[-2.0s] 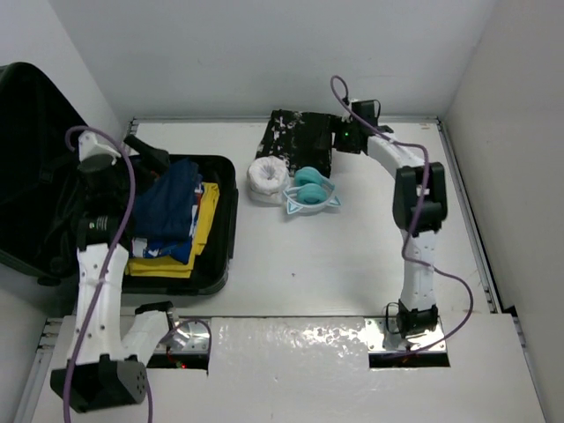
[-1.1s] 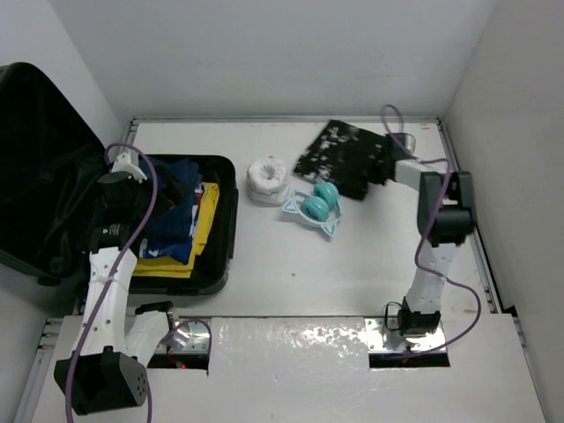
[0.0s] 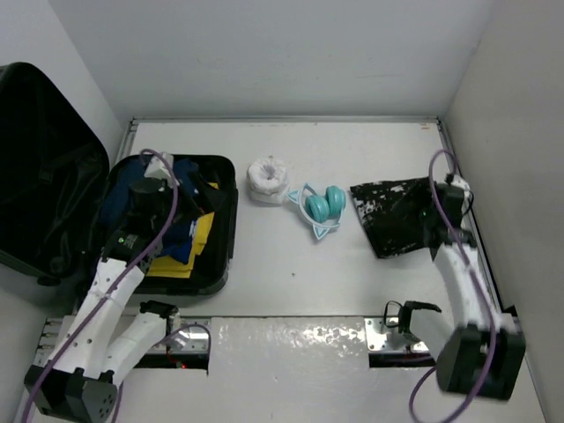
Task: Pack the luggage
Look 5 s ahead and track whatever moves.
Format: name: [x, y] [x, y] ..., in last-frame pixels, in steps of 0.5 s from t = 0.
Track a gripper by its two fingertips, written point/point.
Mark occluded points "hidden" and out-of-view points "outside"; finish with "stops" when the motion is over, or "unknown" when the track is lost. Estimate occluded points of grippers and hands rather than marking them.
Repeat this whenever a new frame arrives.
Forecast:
black and white patterned garment: [398, 217] [398, 218] [398, 228] [386, 234] [373, 231] [357, 232] [346, 228] [328, 224] [317, 223] [313, 221] [314, 226]
teal cat-ear headphones: [320, 208] [320, 208] [320, 207] [327, 195] [339, 175] [338, 171] [337, 168] stops
robot's left gripper: [199, 203]/[224, 194] [261, 235]/[290, 238] [292, 235]/[320, 240] [307, 200]/[332, 202] [309, 171]/[336, 172] [247, 159]/[278, 153] [244, 242]/[271, 242] [229, 245]/[257, 241] [242, 247]/[264, 234] [224, 248]/[244, 230] [236, 248]/[258, 232]
robot's right gripper: [396, 204]/[420, 222] [385, 216]/[413, 222] [373, 231]/[391, 241] [365, 241]/[380, 253] [340, 218]/[352, 231] [336, 187]/[358, 201] [369, 243]/[387, 250] [311, 239]/[325, 252] [304, 228]/[331, 223] [313, 262]/[328, 245] [310, 255]/[310, 254]

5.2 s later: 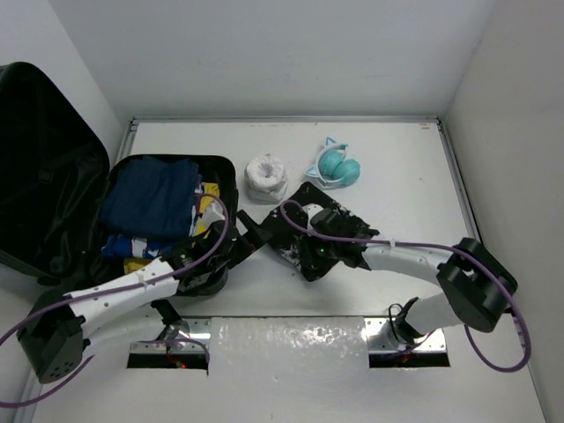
black and white patterned garment: [315, 230] [304, 238] [295, 219] [285, 199] [250, 184] [144, 182] [142, 177] [161, 184] [163, 193] [162, 198] [161, 199]
robot's left gripper: [247, 248]/[268, 232] [267, 251]/[289, 237] [283, 247]/[285, 246] [284, 222]/[286, 222] [237, 143]/[240, 143] [121, 191]/[122, 188] [135, 199]/[136, 196] [148, 196]/[149, 194] [144, 215]/[146, 210] [96, 222]/[112, 190] [132, 149]/[149, 125]
robot's right gripper: [304, 261]/[305, 261] [293, 268]/[294, 267] [285, 271]/[301, 265] [343, 233]/[372, 226] [352, 237]/[383, 230] [349, 238]/[380, 229] [342, 238]/[372, 229] [335, 240]/[364, 231] [336, 241]/[365, 231] [332, 244]/[361, 233] [321, 233]/[351, 220]

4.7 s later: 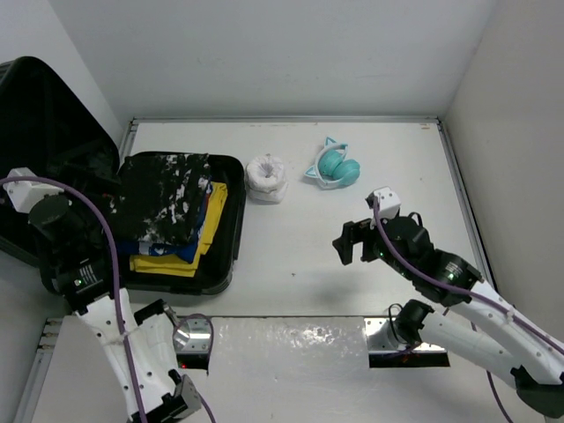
white wrapped toilet roll: [265, 178] [265, 178] [265, 178] [265, 178] [265, 178] [265, 178] [266, 178] [267, 179] [267, 178] [256, 177] [230, 175]
robot's left gripper: [85, 196]/[105, 166] [173, 180]/[187, 158] [147, 178]/[161, 152] [135, 199]/[144, 172] [139, 160]/[159, 136] [224, 173]/[254, 165] [249, 173]/[278, 170] [267, 169]/[290, 173] [279, 182]/[280, 183] [263, 157]/[268, 157] [232, 173]/[236, 173]
robot's right gripper: [333, 240]/[363, 229] [313, 238]/[341, 225] [314, 245]/[340, 233] [309, 249]/[334, 237] [320, 228]/[347, 223] [330, 215]/[358, 215] [349, 223]/[377, 225] [351, 227]/[379, 229] [350, 231]/[378, 232] [341, 233]/[367, 233] [335, 237]/[359, 235]

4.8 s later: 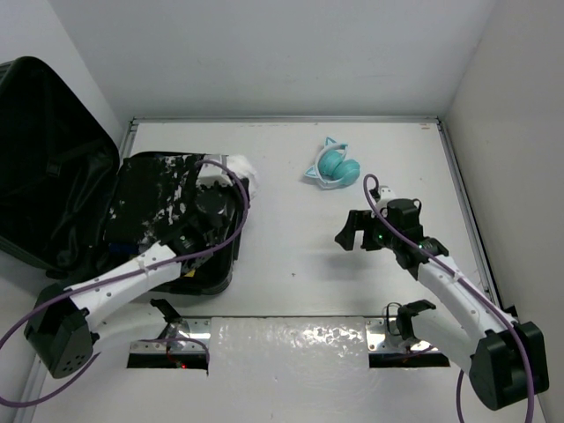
white wrapped toilet roll: [235, 178] [220, 171] [200, 169] [194, 226] [192, 251] [198, 261] stops
robot's left gripper: [238, 177]/[242, 177] [213, 159]/[216, 158] [202, 163]/[205, 161] [193, 224]/[196, 222] [191, 239]/[194, 237] [204, 252]/[207, 250] [214, 264]/[220, 262] [200, 263]/[220, 256] [198, 244]/[220, 236] [176, 207]/[203, 199] [175, 211]/[203, 205]
robot's right gripper: [336, 237]/[361, 235] [332, 236]/[355, 234] [330, 237]/[353, 235] [329, 236]/[352, 234] [328, 237]/[350, 235] [326, 238]/[348, 235] [326, 239]/[347, 236] [325, 240]/[346, 237] [326, 239]/[348, 237] [333, 199]/[359, 204] [317, 180]/[332, 174]

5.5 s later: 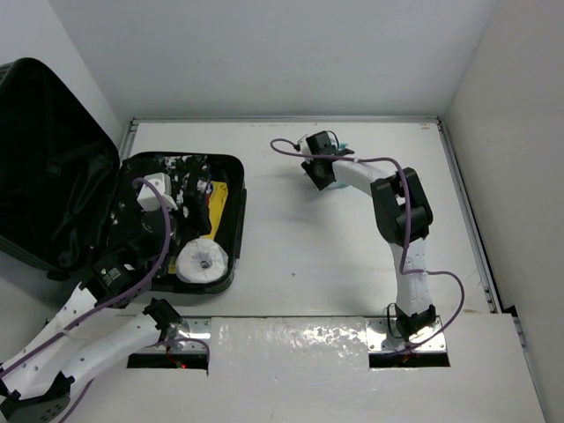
teal cat-ear headphones: [334, 165] [322, 162] [267, 149] [249, 166] [233, 184] [218, 201] stops
robot's left gripper: [178, 211]/[206, 207] [180, 211]/[208, 207] [171, 211]/[199, 204] [154, 213]/[181, 203] [154, 213]/[180, 202] [154, 212]/[181, 202] [157, 212]/[184, 202] [158, 212]/[185, 202] [148, 188]/[179, 173] [79, 151]/[111, 135] outside/[9, 130]
robot's right gripper: [323, 183]/[329, 178] [317, 189]/[318, 188] [254, 175]/[254, 175] [207, 181]/[208, 181] [186, 188]/[187, 188] [199, 204]/[200, 204] [200, 203]/[211, 204] [200, 203]/[225, 202] [237, 190]/[265, 185] [302, 218]/[330, 211] [313, 247]/[339, 236]

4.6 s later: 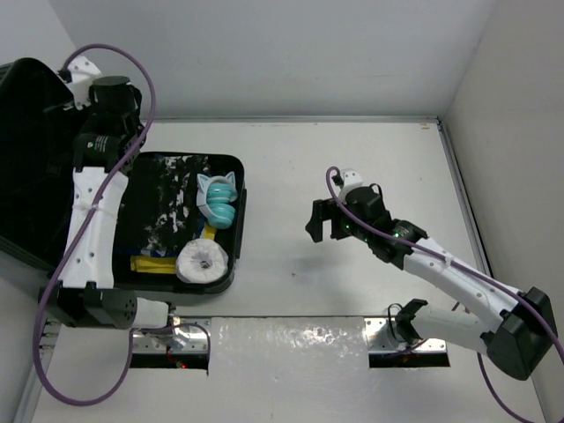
black and white patterned garment: [159, 202] [159, 202] [159, 202] [159, 202] [160, 201] [167, 198] [201, 192] [235, 186] [256, 182] hidden hidden
teal cat-ear headphones: [217, 200] [217, 200] [217, 200] [217, 200] [217, 200] [224, 199] [257, 194] [290, 190] [311, 187] hidden hidden
white wrapped toilet roll: [202, 261] [202, 261] [202, 261] [202, 261] [202, 261] [205, 259] [237, 253] [268, 248] [289, 243] hidden hidden
black hard-shell suitcase: [111, 190] [111, 190] [111, 190] [111, 190] [112, 189] [120, 180] [156, 174] [191, 168] [219, 164] [239, 172] [259, 180]
folded yellow garment: [179, 231] [179, 231] [179, 231] [179, 231] [179, 231] [184, 228] [216, 221] [247, 215] [268, 211] hidden hidden
robot's left gripper: [62, 140]/[97, 122] outside/[8, 143] outside/[6, 194] [10, 266]/[11, 226] [20, 247]/[20, 247] [47, 218]/[48, 217] [103, 199]/[105, 197] [140, 192]/[144, 190] [170, 177]/[172, 177] [223, 187]/[224, 187] [316, 240]/[316, 240]
robot's right gripper: [307, 225]/[335, 218] [313, 249]/[338, 239] [311, 259]/[336, 248] [305, 267]/[328, 255] [298, 277]/[318, 263] [300, 267]/[321, 252] [314, 253]/[339, 241] [319, 243]/[347, 232] [310, 221]/[339, 211] [321, 215]/[350, 207] [366, 189]/[402, 190]

